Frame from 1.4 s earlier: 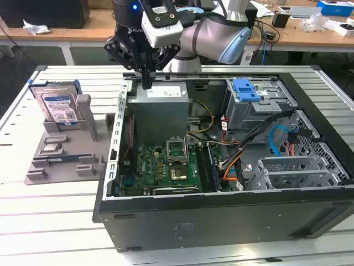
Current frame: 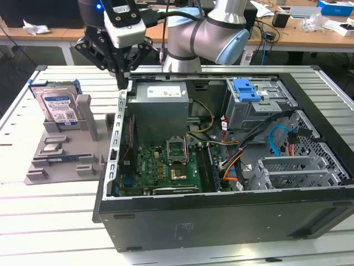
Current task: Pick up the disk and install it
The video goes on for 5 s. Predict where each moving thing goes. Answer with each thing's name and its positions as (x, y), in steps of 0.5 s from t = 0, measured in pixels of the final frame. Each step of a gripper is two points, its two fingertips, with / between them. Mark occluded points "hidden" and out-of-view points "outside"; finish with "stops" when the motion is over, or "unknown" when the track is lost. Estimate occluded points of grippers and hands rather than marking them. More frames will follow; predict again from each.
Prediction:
gripper: (126, 88)/(125, 88) (115, 88)/(115, 88) (107, 88)/(106, 88) (99, 89)/(99, 89) (91, 89)/(91, 89) (82, 89)/(81, 89) (75, 89)/(75, 89) (68, 88)/(67, 88) (54, 88)/(54, 88) (47, 86)/(46, 86) (42, 82)/(42, 82)

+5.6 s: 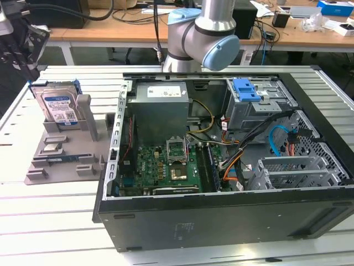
gripper: (35, 81)/(35, 81) (31, 79)/(31, 79) (32, 76)/(31, 76) (31, 76)/(31, 76) stops

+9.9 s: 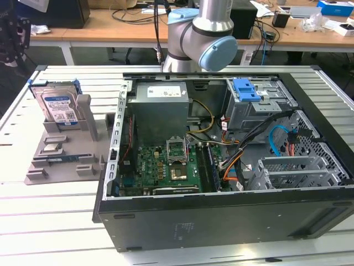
gripper: (24, 76)/(24, 76) (24, 76)/(24, 76) (23, 76)/(23, 76) (23, 76)/(23, 77) (23, 76)/(23, 77) (25, 73)/(21, 80) (26, 70)/(19, 82) stops

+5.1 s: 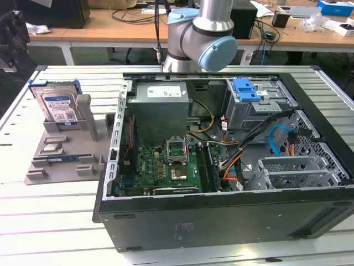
gripper: (29, 69)/(22, 82) (31, 70)/(25, 82) (34, 71)/(28, 83) (37, 72)/(30, 84) (39, 73)/(33, 86) (43, 77)/(37, 90) (47, 82)/(42, 94) (51, 77)/(45, 89) (52, 77)/(47, 88) (51, 79)/(46, 90) (51, 83)/(48, 94)

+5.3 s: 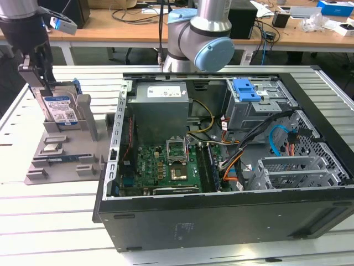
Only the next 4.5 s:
gripper: (52, 85)/(49, 97) (54, 88)/(50, 99) (55, 91)/(52, 102) (55, 91)/(52, 102) stops

